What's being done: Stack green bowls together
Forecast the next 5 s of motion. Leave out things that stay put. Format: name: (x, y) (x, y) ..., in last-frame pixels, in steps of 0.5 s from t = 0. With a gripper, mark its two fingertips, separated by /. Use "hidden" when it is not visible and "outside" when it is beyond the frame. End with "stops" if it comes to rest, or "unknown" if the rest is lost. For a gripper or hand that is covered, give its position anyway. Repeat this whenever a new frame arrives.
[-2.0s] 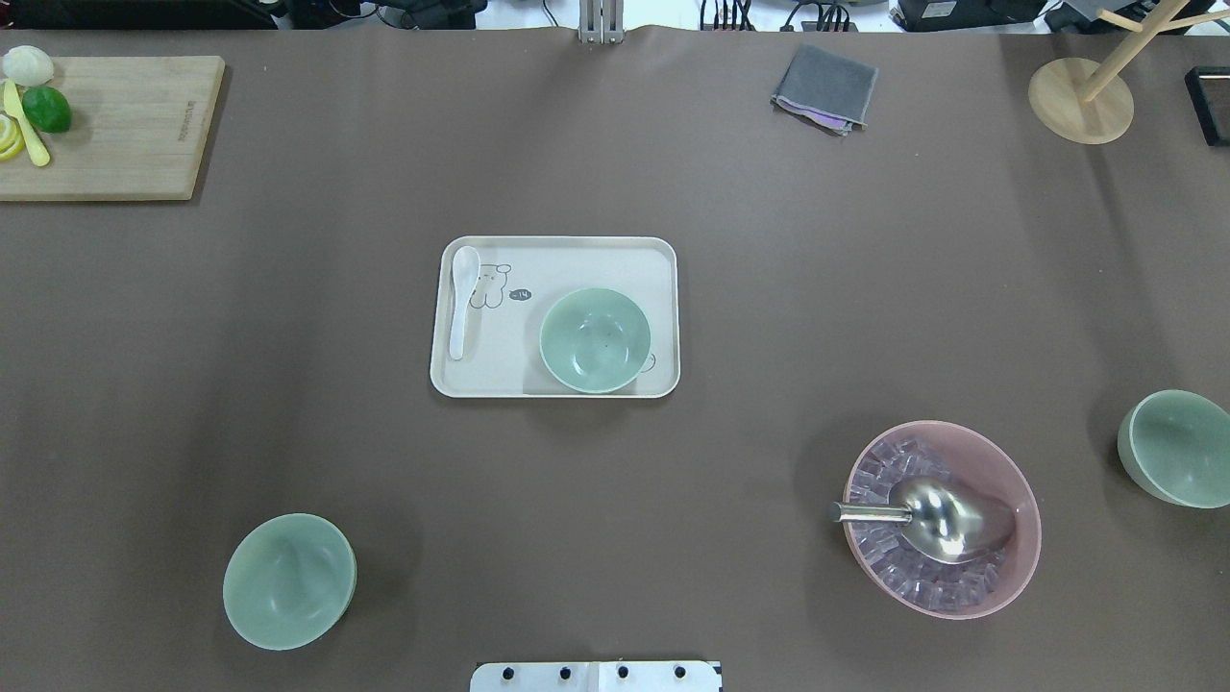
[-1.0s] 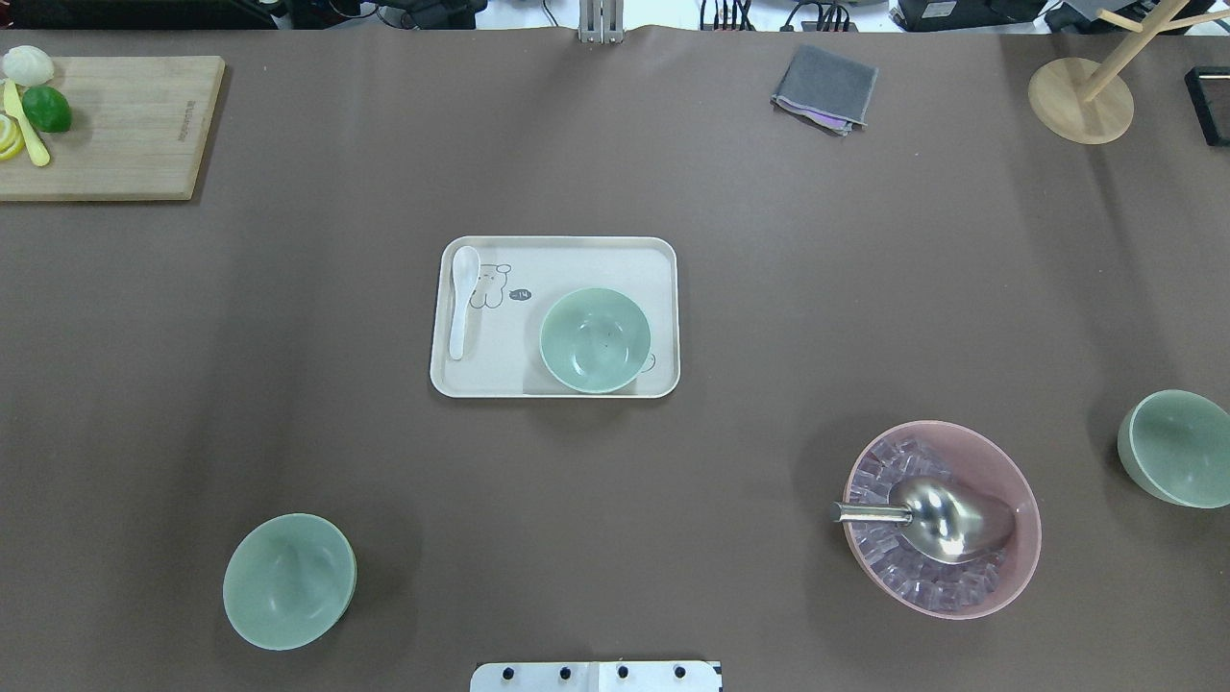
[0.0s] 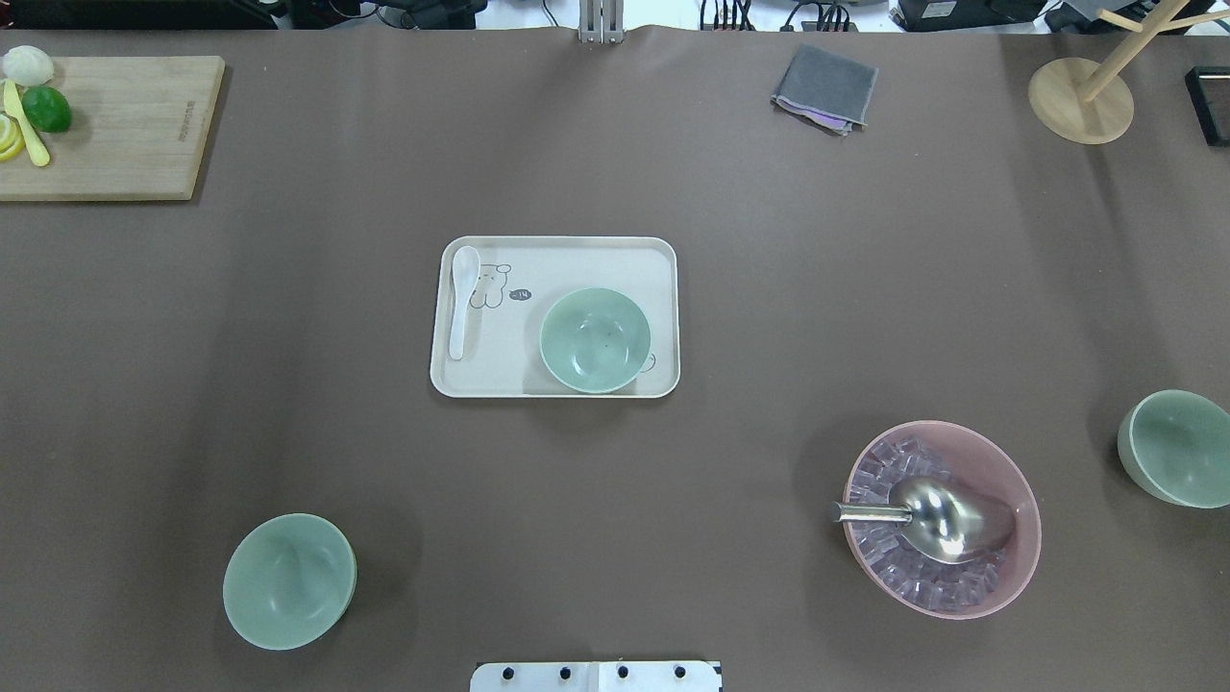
robot's left gripper: outside outside outside outside outside outside outside/(67, 211) (133, 272)/(208, 272) (196, 400)/(272, 395) (184, 488)/(260, 484) (213, 532)/(287, 528)

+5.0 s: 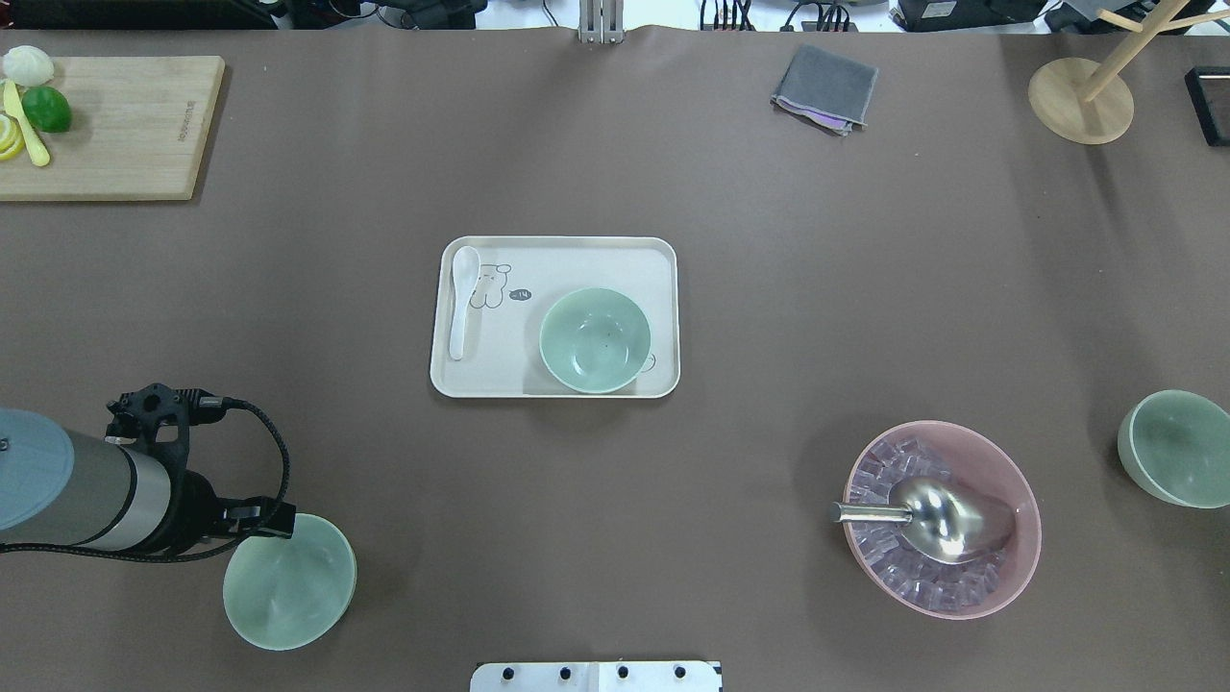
green bowl: (290, 581) (290, 581) (290, 581) (290, 581) (291, 581) (295, 579) (302, 570) (303, 550) (314, 485) (358, 433) (402, 381)
robot's left gripper: (211, 530)/(286, 527) (206, 539)/(276, 537) (208, 551)/(267, 551) (218, 567)/(270, 567) (227, 569)/(260, 569) (232, 569)/(254, 569) (241, 568)/(246, 568) (238, 559)/(241, 559) (252, 492)/(255, 491) (328, 400)/(331, 399) (367, 365)/(370, 364)

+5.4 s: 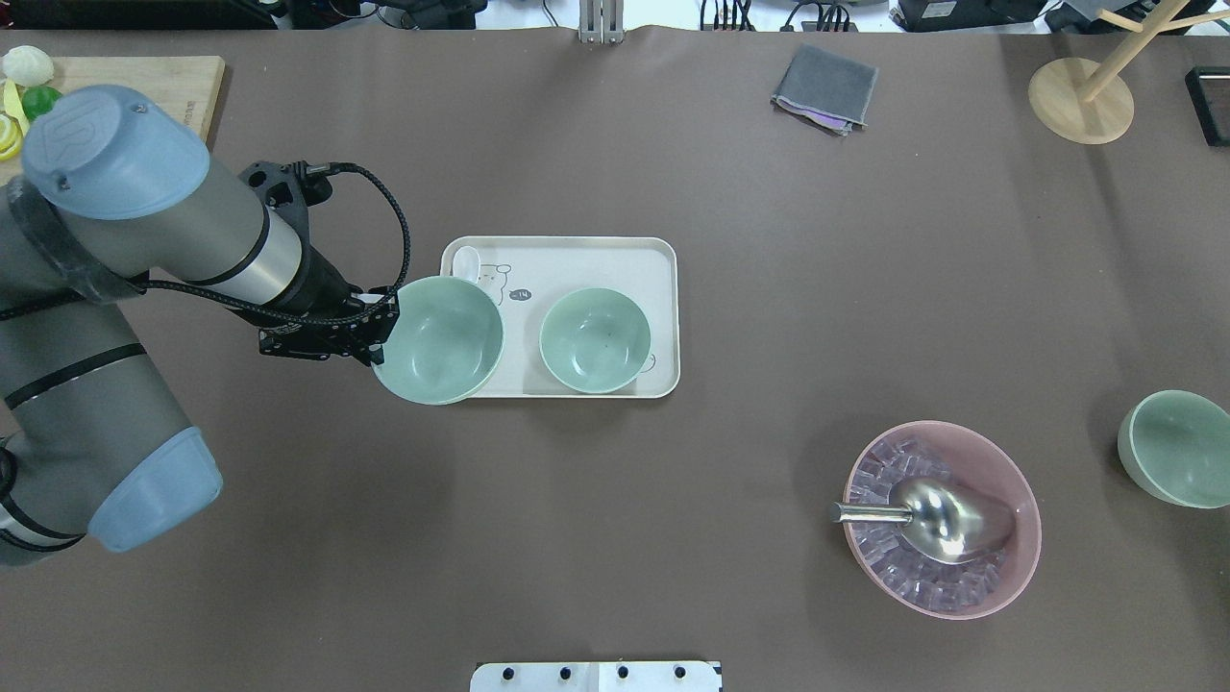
green bowl: (436, 340) (438, 335) (434, 331) (438, 331) (438, 330) (438, 329) (438, 329) (455, 322) (498, 306) (538, 314) (578, 320)
green bowl: (1180, 448) (1180, 448) (1180, 448) (1180, 448) (1178, 445) (1175, 442) (1173, 439) (1172, 414) (1166, 390) (1154, 362) (1142, 339)
robot's left gripper: (374, 356)/(377, 356) (374, 353)/(377, 352) (372, 349)/(375, 348) (373, 348)/(376, 347) (376, 347)/(379, 346) (376, 347)/(379, 346) (375, 347)/(378, 346) (391, 340)/(394, 339) (436, 321)/(439, 320) (477, 320)/(479, 320) (516, 333)/(519, 332)
robot's right gripper: outside (1228, 422)/outside (1213, 435)/outside (1219, 442)/outside (1225, 446)/outside outside outside outside outside (1220, 365)/(1223, 365) (1203, 339)/(1206, 339)

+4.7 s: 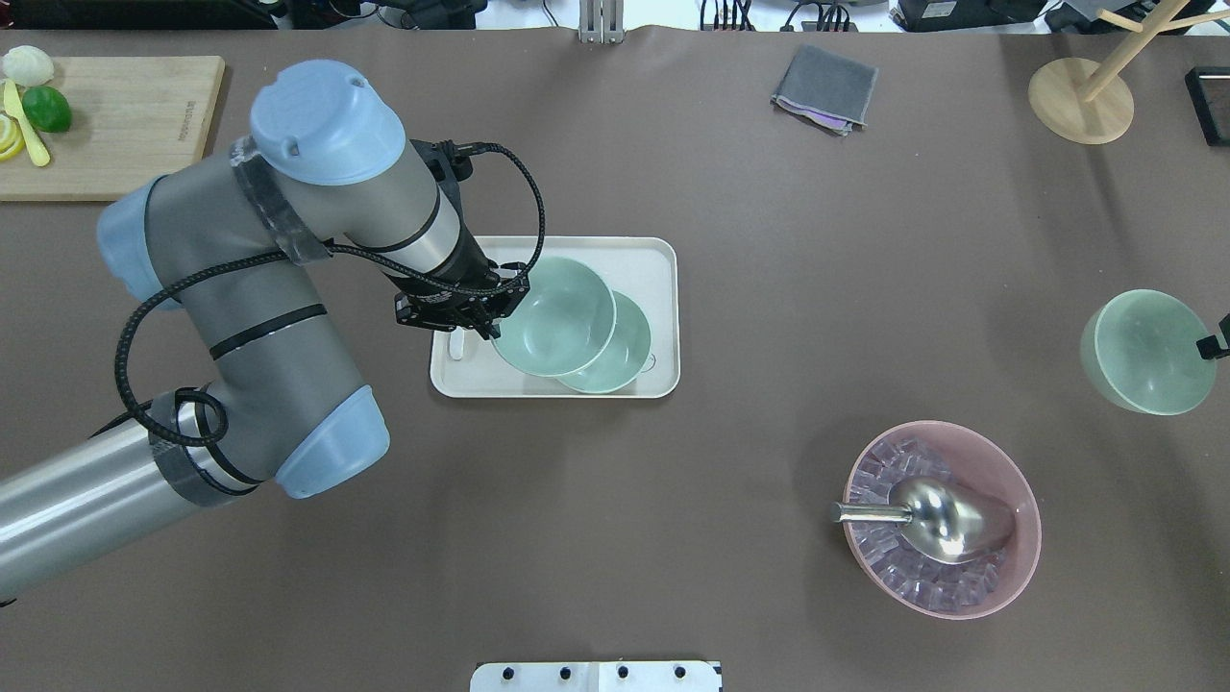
green bowl: (552, 317) (587, 321) (594, 323) stops
green bowl: (1149, 352) (1139, 334) stops
robot's left gripper: (489, 329)/(492, 328) (528, 336)/(531, 335) (535, 335)/(538, 334) stops
robot's right gripper: (1212, 354)/(1215, 354) (1201, 335)/(1203, 335) stops

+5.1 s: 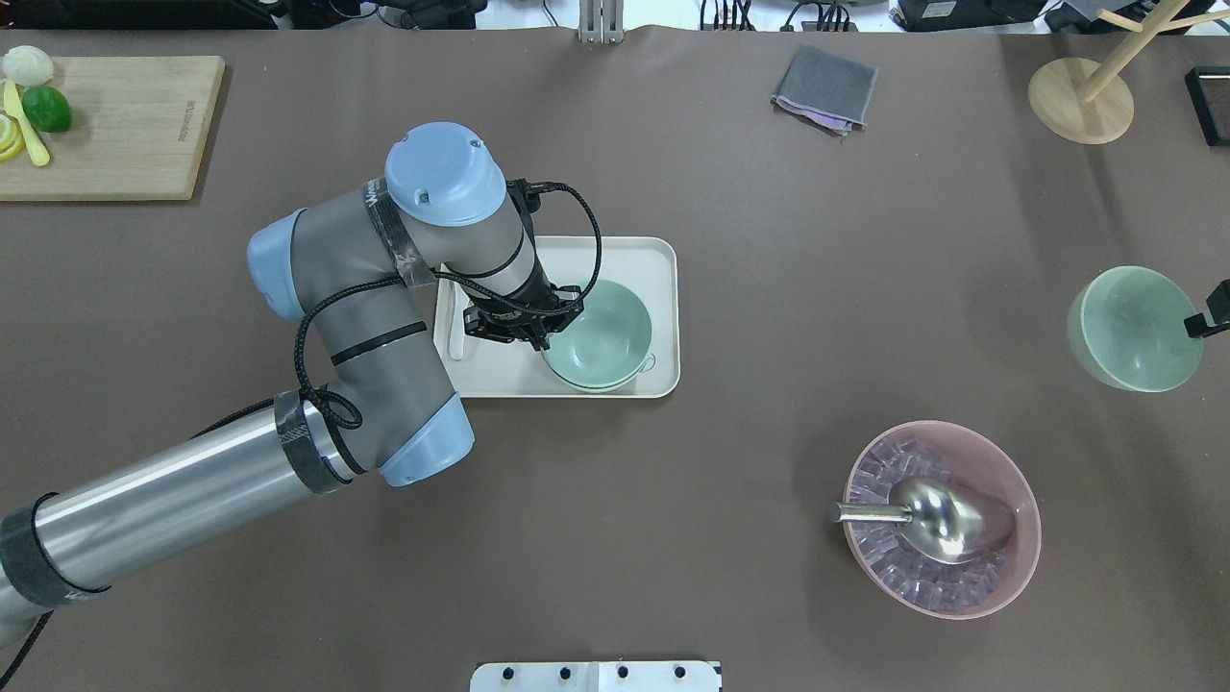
green bowl: (1136, 329) (1136, 329) (1136, 329) (1127, 313) (1103, 262) (917, 238) (750, 278) (664, 296) (614, 297) (592, 299) (590, 304)
robot's left gripper: (539, 343)/(542, 343) (538, 342)/(541, 341) (540, 339)/(543, 338) (507, 330)/(568, 318) (434, 295)/(508, 282) (342, 271)/(419, 261) (281, 268)/(359, 266) (244, 266)/(322, 266) stops
robot's right gripper: (1198, 330)/(1200, 330) (1198, 330)/(1200, 330) (1197, 330)/(1200, 330) (1193, 320)/(1196, 320) (1172, 270)/(1175, 270) (981, 244)/(985, 245) (808, 287)/(811, 287) (716, 302)/(720, 302) (670, 296)/(673, 296) (650, 300)/(654, 300) (647, 305)/(650, 305)

